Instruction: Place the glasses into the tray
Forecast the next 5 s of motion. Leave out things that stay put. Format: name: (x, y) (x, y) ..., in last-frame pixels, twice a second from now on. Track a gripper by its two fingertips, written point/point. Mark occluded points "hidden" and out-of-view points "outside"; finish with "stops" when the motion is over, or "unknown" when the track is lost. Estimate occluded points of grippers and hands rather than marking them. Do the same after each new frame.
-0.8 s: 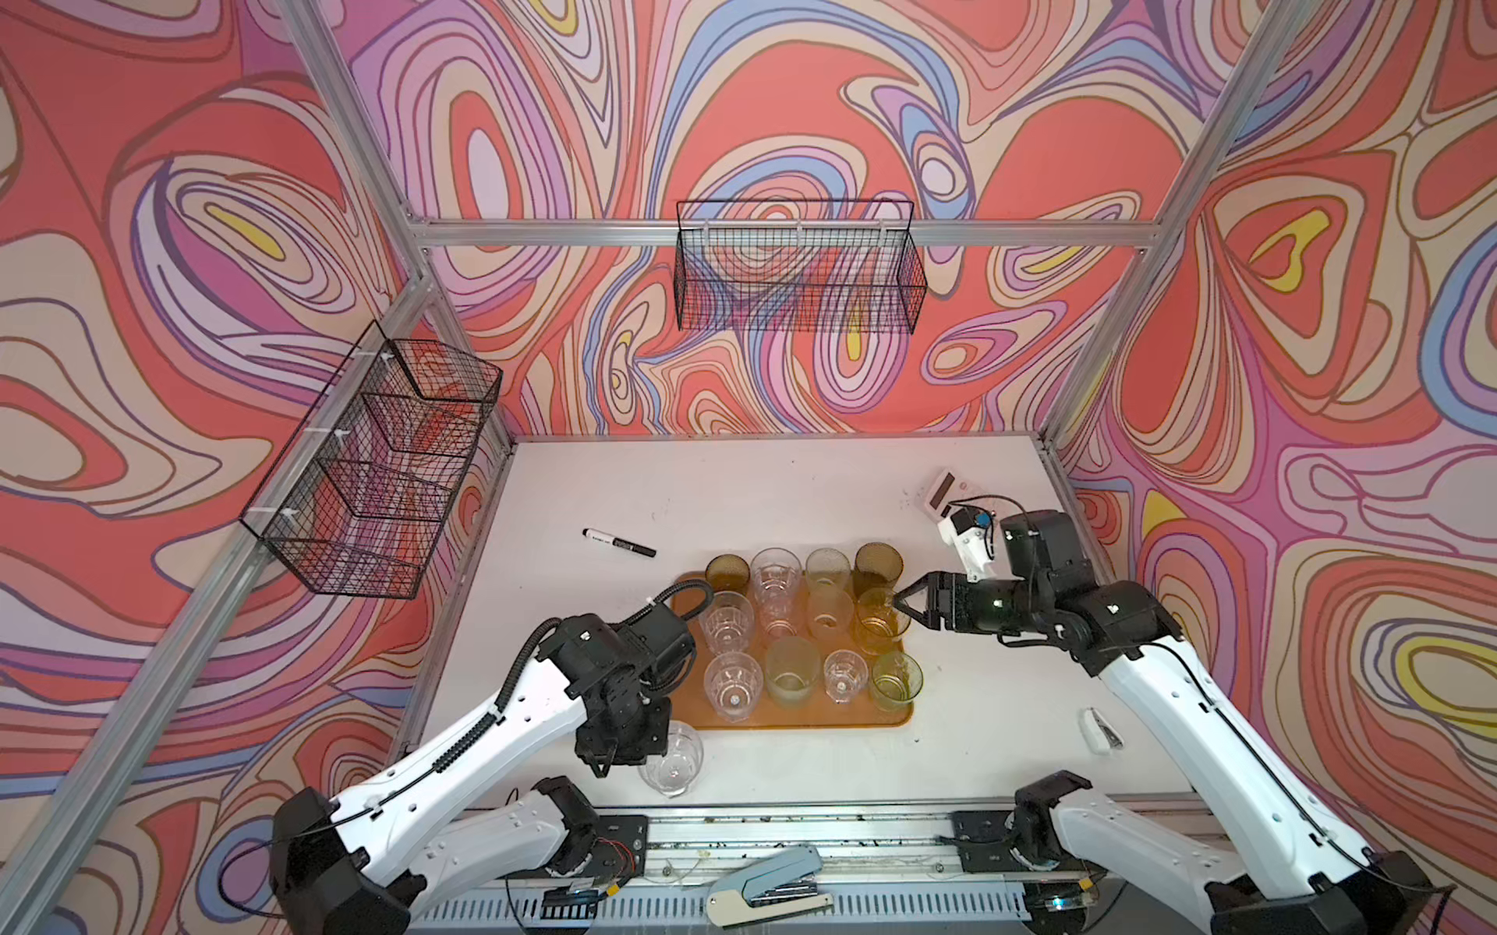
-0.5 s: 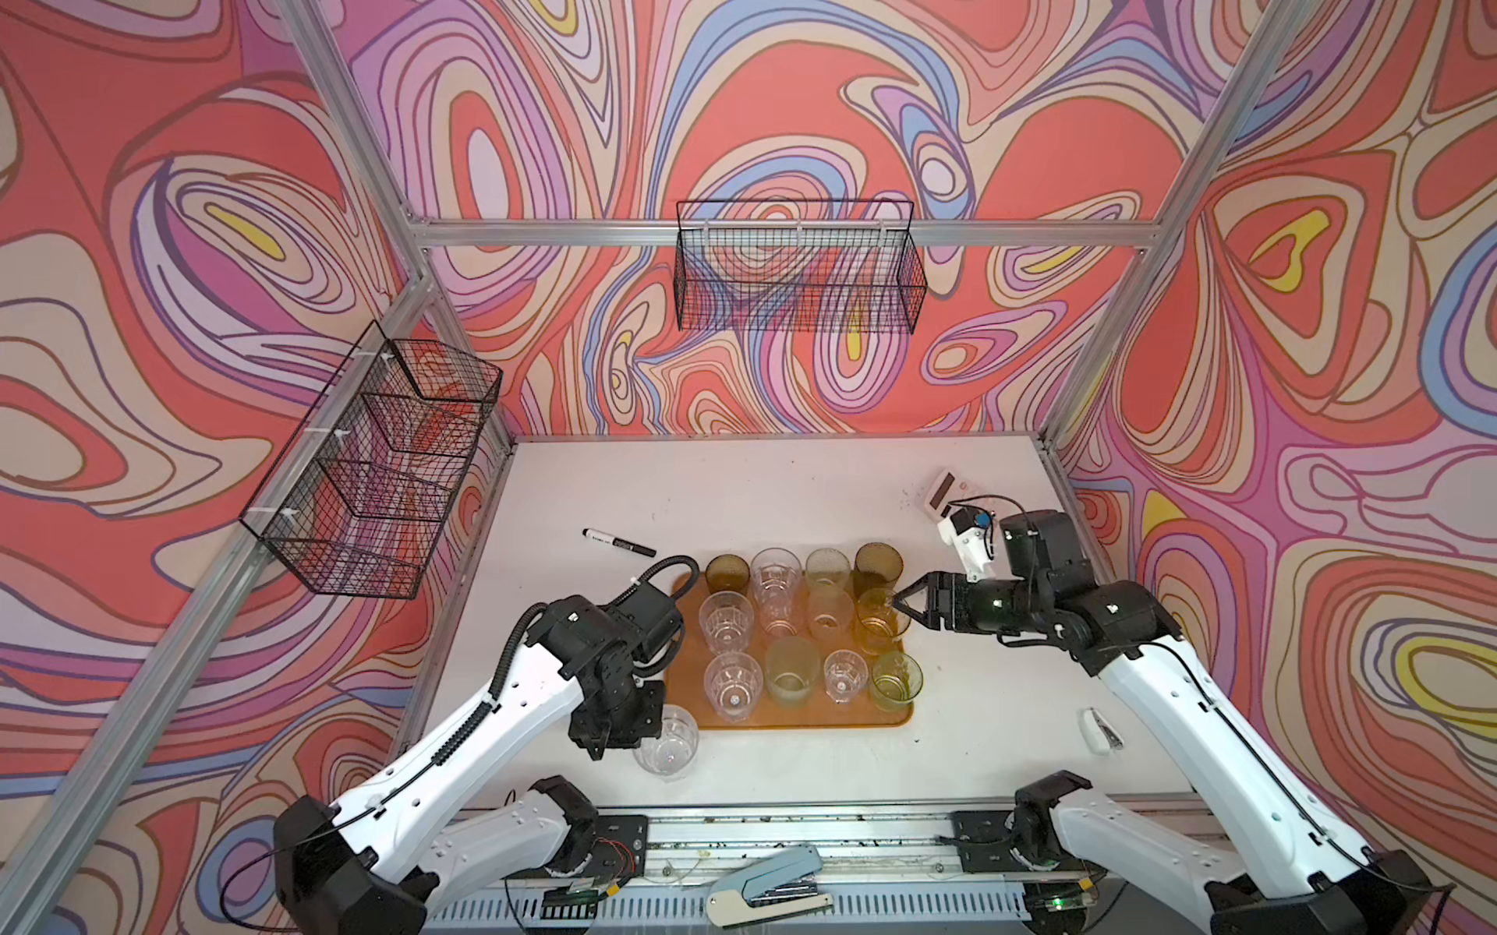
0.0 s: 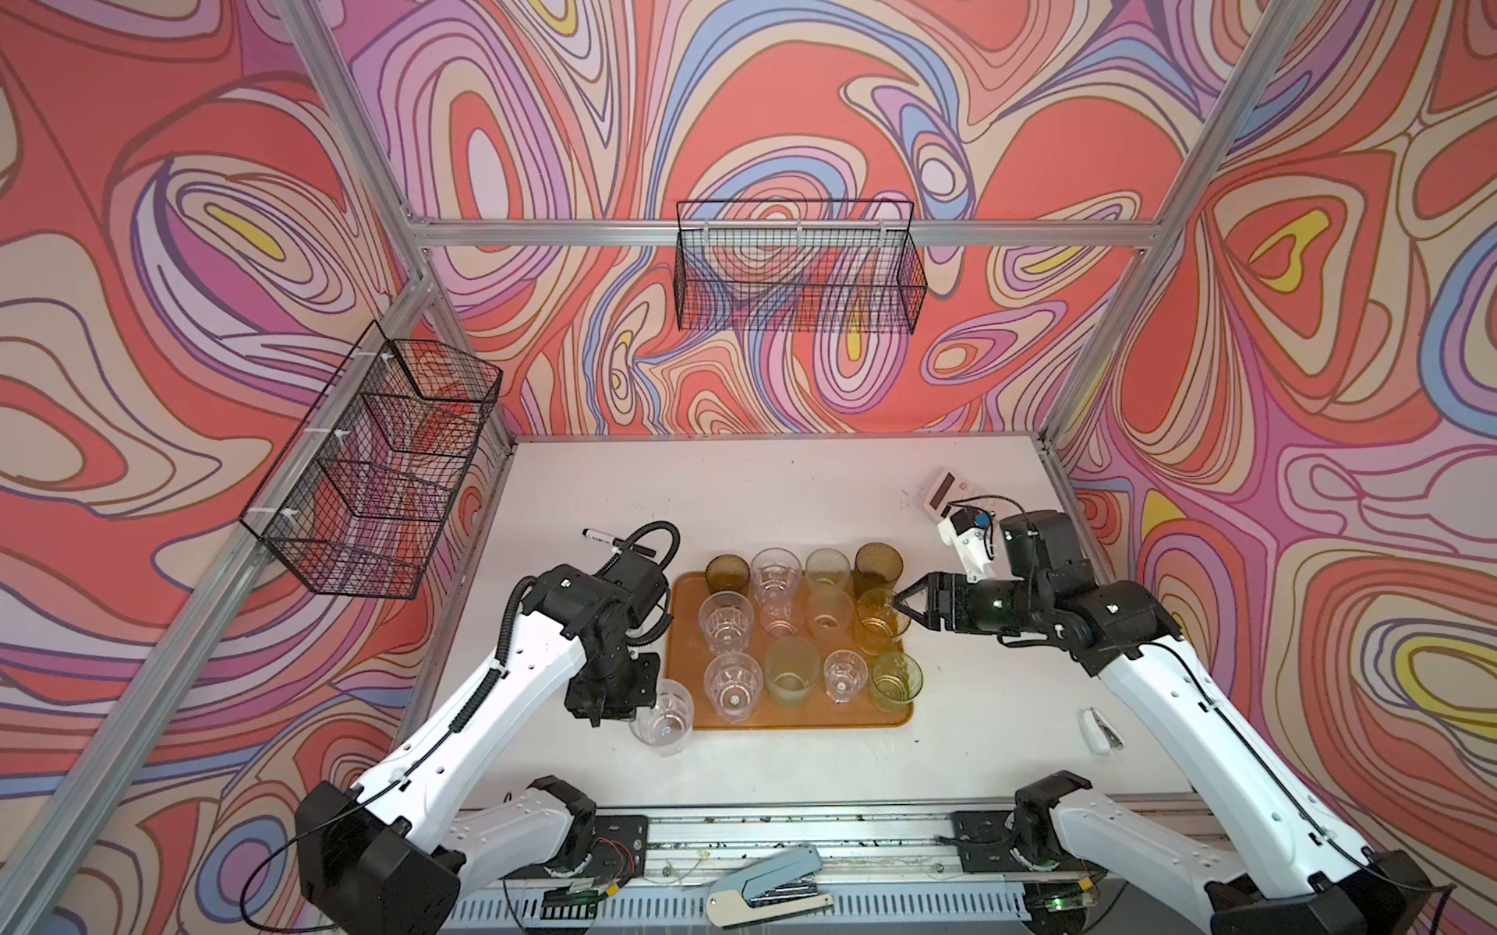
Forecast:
clear glass: (662, 715) (657, 694) (662, 673) (672, 663) (680, 654) stops
robot's left gripper: (630, 717)/(633, 716) (626, 693)/(629, 693) (632, 670)/(635, 670) (643, 661)/(646, 661) (649, 650)/(652, 650) stops

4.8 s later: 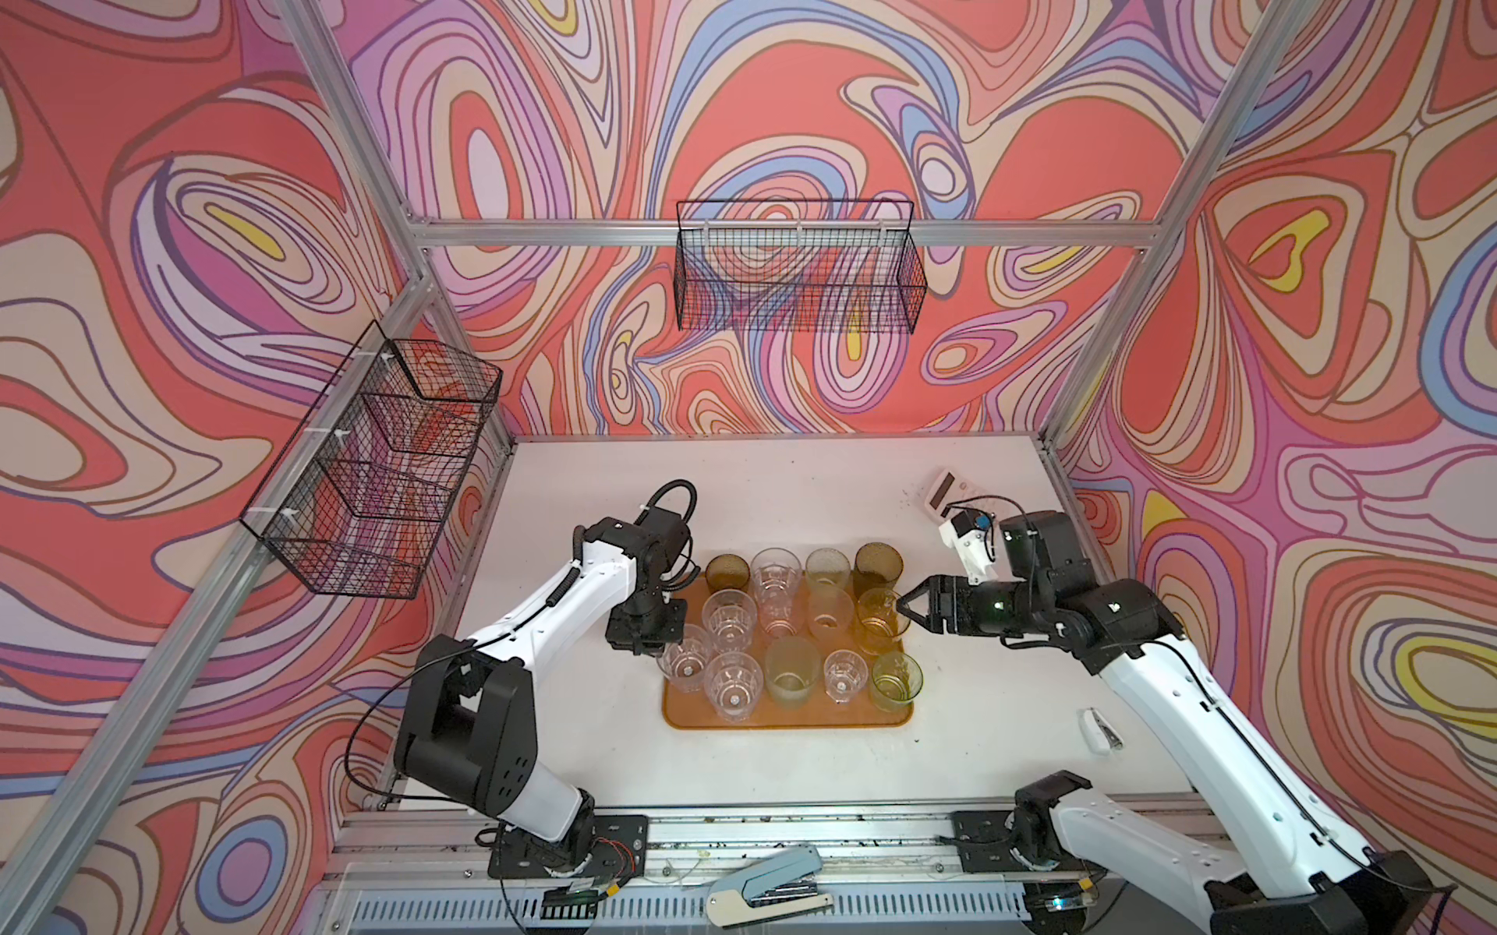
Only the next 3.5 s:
robot's left gripper: (658, 654)/(660, 654) (653, 654)/(664, 654) (643, 647)/(673, 648) (612, 600)/(678, 603) (575, 556)/(643, 559) (560, 573)/(619, 568) stops
robot's right gripper: (898, 605)/(930, 608) (898, 605)/(930, 608) (898, 605)/(930, 608) (906, 569)/(946, 569) (926, 516)/(986, 513) (979, 516)/(1040, 523) (974, 542)/(1030, 550) (950, 552)/(1002, 557)

